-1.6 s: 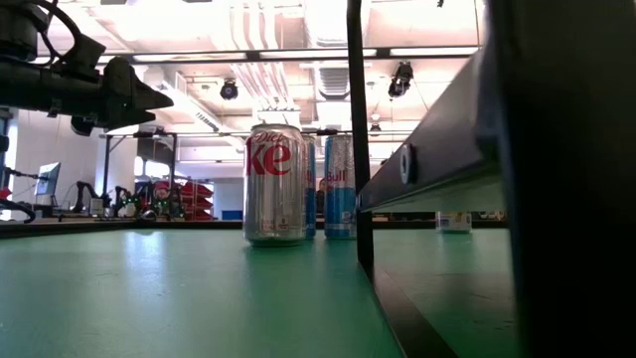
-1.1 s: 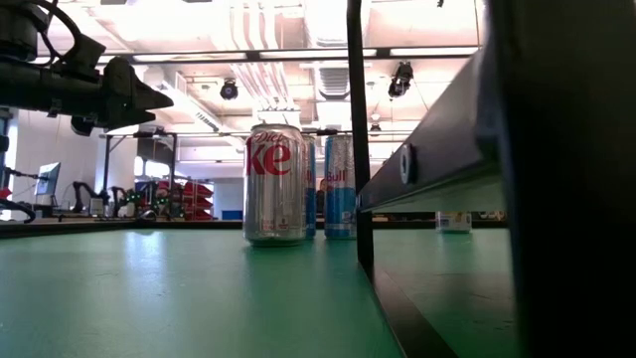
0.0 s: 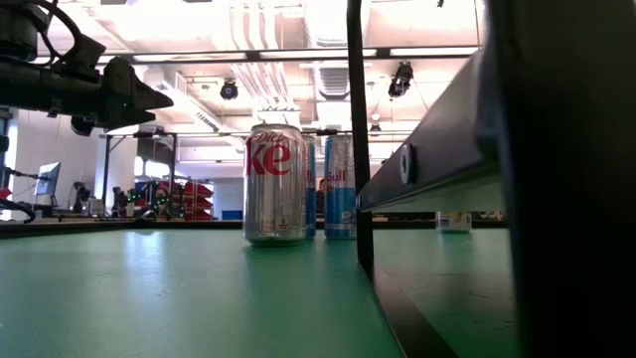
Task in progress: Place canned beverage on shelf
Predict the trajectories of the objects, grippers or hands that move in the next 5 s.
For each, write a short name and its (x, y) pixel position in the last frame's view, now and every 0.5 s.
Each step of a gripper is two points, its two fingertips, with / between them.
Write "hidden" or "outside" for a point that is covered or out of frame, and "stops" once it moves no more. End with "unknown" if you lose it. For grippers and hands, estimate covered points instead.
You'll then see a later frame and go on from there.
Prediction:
robot's right gripper: outside outside outside outside outside/(563, 16) outside/(557, 37) outside/(553, 50) (483, 38)/(505, 83) (426, 87)/(462, 107) (368, 105)/(408, 121) (336, 127)/(370, 138)

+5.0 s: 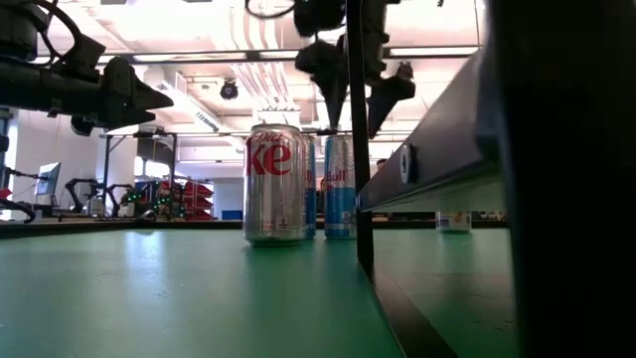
robot's right gripper: (334, 124)/(368, 136) (343, 119)/(371, 133) (353, 102)/(360, 126) (345, 104)/(351, 129) (341, 120)/(347, 142) (339, 112)/(347, 135) (337, 113)/(345, 130) (339, 124)/(348, 140) (339, 135)/(348, 149) (334, 142)/(344, 155) (337, 157)/(345, 165)

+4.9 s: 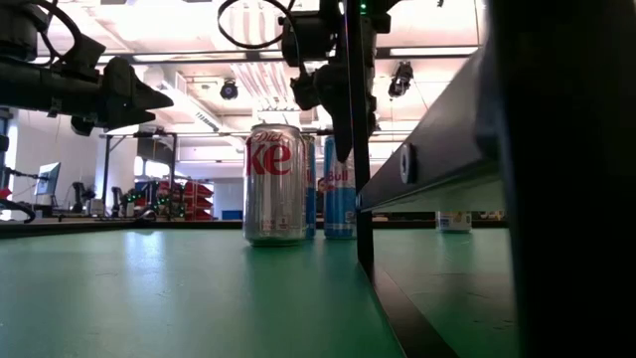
blue and silver Red Bull can: (341, 187) (362, 177) (386, 153) (443, 83) (503, 46) (506, 47) (490, 54) (480, 59) hidden hidden hidden
robot's right gripper: (337, 156)/(345, 165) (346, 155)/(355, 163) (380, 120)/(379, 137) (449, 34)/(431, 69) outside/(490, 7) outside outside outside/(460, 13) outside/(462, 4) outside outside

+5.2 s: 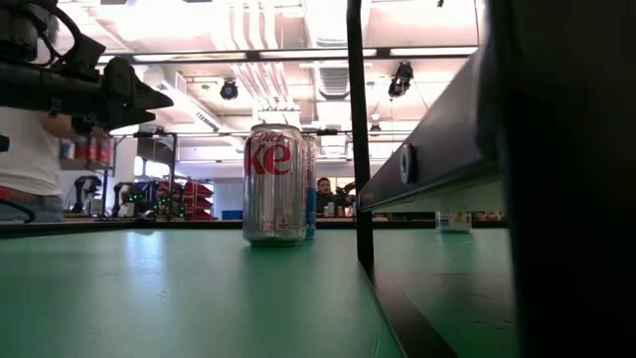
blue and silver Red Bull can: hidden hidden hidden hidden (523, 38) (512, 38) (499, 38) (496, 38) (468, 36) (450, 38) (478, 38)

